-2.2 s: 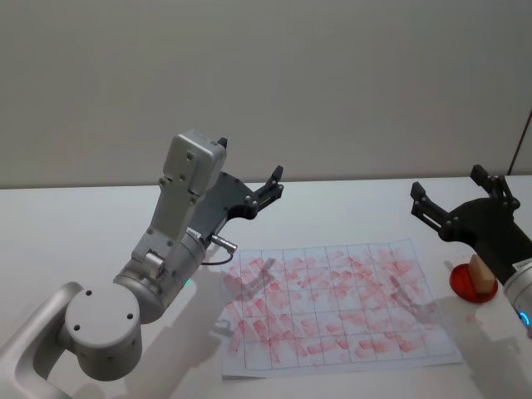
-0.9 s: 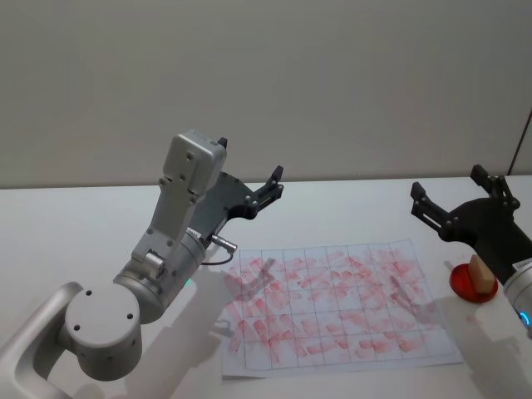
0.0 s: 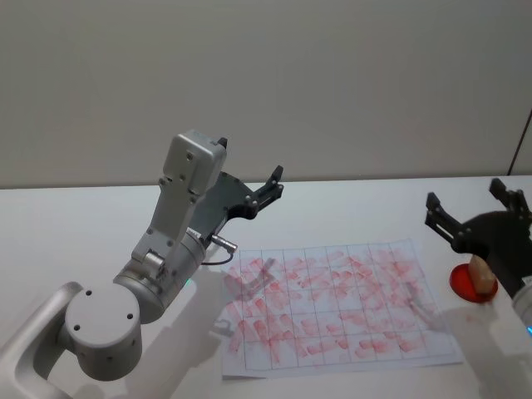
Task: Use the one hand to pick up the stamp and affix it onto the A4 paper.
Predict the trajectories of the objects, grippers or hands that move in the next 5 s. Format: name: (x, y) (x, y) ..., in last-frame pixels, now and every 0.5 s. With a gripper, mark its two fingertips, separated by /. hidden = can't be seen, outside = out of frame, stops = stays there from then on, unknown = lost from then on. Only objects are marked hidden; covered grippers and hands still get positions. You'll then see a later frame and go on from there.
wooden block stamp: (481, 274) (481, 274) (481, 274) (481, 274) (481, 274) (481, 274) (481, 272) (469, 263) (434, 250) (395, 264) (377, 292)
robot's right gripper: (430, 201)/(489, 186) (471, 245)/outside (481, 266)/outside (471, 272)/(528, 264) (461, 278)/(514, 269) (469, 276)/(499, 271) (477, 276)/(489, 274) (470, 268)/(482, 266) (435, 251)/(446, 247) (393, 266)/(402, 260) (378, 304)/(386, 297)

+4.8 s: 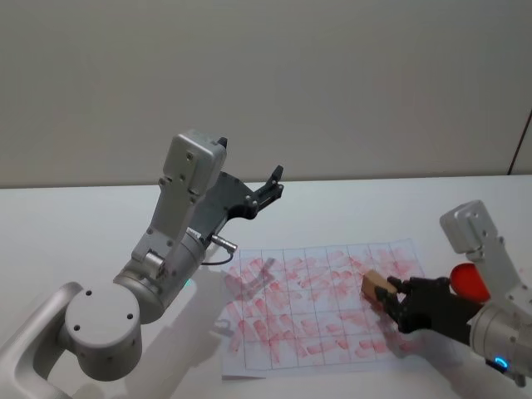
wooden block stamp: (378, 288) (375, 298) (374, 271) (402, 241) (441, 253) (479, 265) (517, 277) (506, 273) (489, 271) (479, 268) (471, 269)
robot's right gripper: (380, 293)/(389, 287) (376, 307)/(385, 300) (375, 280)/(384, 273) (403, 249)/(412, 242) (452, 264)/(463, 258) (501, 288)/(514, 283) (516, 285)/(529, 280) (504, 280)/(516, 275) (487, 277)/(499, 273) (477, 274)/(488, 269) (469, 274)/(480, 269)

